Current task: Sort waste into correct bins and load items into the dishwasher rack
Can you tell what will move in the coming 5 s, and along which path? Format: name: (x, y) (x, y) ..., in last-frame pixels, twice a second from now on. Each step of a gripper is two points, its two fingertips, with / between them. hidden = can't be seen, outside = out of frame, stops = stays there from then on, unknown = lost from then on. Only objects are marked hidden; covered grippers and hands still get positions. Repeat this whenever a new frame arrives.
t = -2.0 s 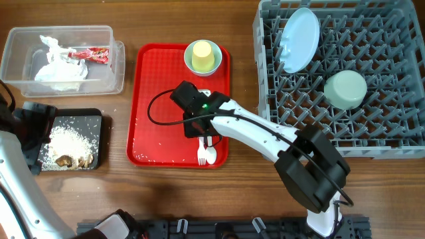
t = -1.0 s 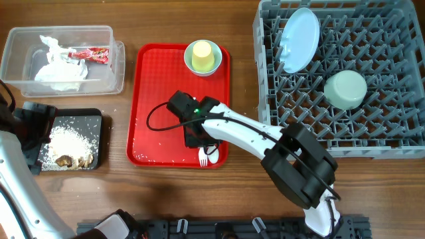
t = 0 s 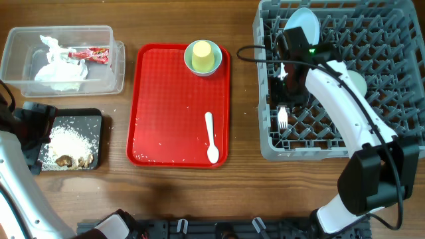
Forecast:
white plastic spoon: (212, 138) (212, 138) (212, 138) (210, 139) (208, 138) (208, 138) (208, 139) (214, 136) (243, 119) (273, 102) hidden
robot's right gripper: (280, 103)/(285, 103) (255, 106)/(267, 106) (200, 133)/(215, 131) (209, 143)/(210, 143) (211, 127)/(211, 127) (200, 144)/(218, 141) (202, 156)/(218, 153) (207, 157)/(216, 156) (225, 111)/(236, 111) (281, 99)/(292, 100) (273, 112)/(290, 113)

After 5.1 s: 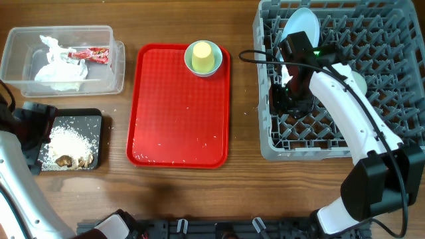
yellow cup: (203, 56) (203, 56) (203, 56) (203, 56) (204, 40) (205, 24) (260, 34) (315, 43) (335, 47) (332, 47) (329, 47)
robot's right gripper: (271, 112)/(289, 113) (205, 67)/(230, 60) (187, 38)/(217, 30) (184, 53)/(212, 44) (193, 60)/(213, 53) (199, 29)/(220, 25) (334, 4)/(359, 12) (342, 34)/(363, 44) (336, 28)/(355, 38) (331, 31)/(359, 43) outside/(323, 4)

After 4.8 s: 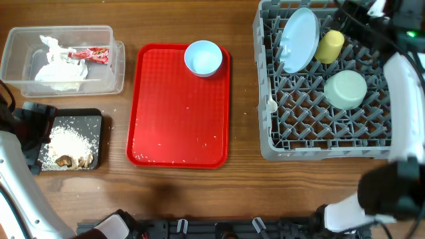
light blue bowl: (203, 58) (203, 58) (203, 58) hidden (227, 34) (300, 69) (321, 91) (308, 104) (295, 117) (290, 125) (290, 129)
robot's right gripper: (334, 13)/(365, 27) (187, 51)/(215, 39) (186, 78)/(203, 69) (198, 83)/(201, 81) (228, 25)/(228, 25) (359, 58)/(359, 58) (287, 90)/(287, 90) (279, 96)/(279, 96) (289, 96)/(290, 98) (316, 93)/(323, 97) (294, 123)/(295, 123)

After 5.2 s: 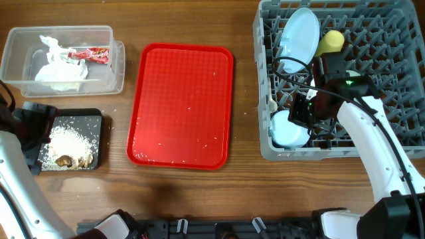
light blue bowl: (290, 129) (293, 130) (298, 133) (299, 133) (299, 133) (296, 133) (292, 131) stops
robot's right gripper: (295, 120)/(295, 120) (291, 128)/(291, 129) (305, 117)/(322, 122) (298, 108)/(329, 121) (294, 115)/(321, 128) (296, 123)/(315, 132) (295, 125)/(310, 132) (297, 117)/(313, 124) (312, 113)/(328, 121) (295, 118)/(317, 128) (289, 123)/(309, 131)

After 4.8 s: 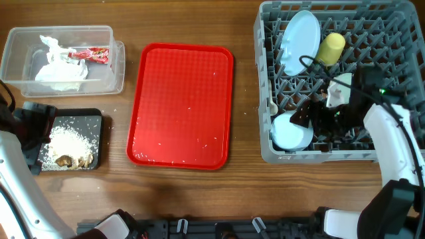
light blue bowl: (292, 131) (291, 132) (291, 130) (292, 128) (294, 126) (299, 122) (303, 118) (299, 125) (296, 129) stops
robot's right gripper: (291, 120)/(313, 129) (291, 123)/(306, 129) (296, 114)/(311, 120) (298, 118)/(318, 126) (293, 124)/(308, 129) (295, 120)/(307, 125) (301, 111)/(314, 116) (310, 114)/(326, 123) (317, 108)/(336, 115) (317, 126)/(342, 137) (341, 113)/(320, 150)

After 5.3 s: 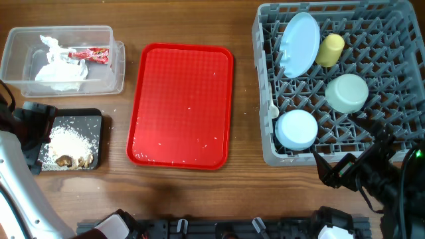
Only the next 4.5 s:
robot's left gripper: (39, 161)/(52, 122) (39, 161)/(52, 122) (39, 161)/(52, 122) (39, 161)/(52, 122) (39, 161)/(52, 122) (39, 161)/(52, 122) (39, 161)/(52, 122) (39, 161)/(52, 122) (39, 161)/(52, 122) (49, 166)/(65, 126)
robot's right gripper: (348, 117)/(316, 151) (381, 170)/(356, 203) (383, 124)/(394, 148) (321, 119)/(355, 125) (305, 120)/(337, 119) (301, 121)/(333, 120) stops

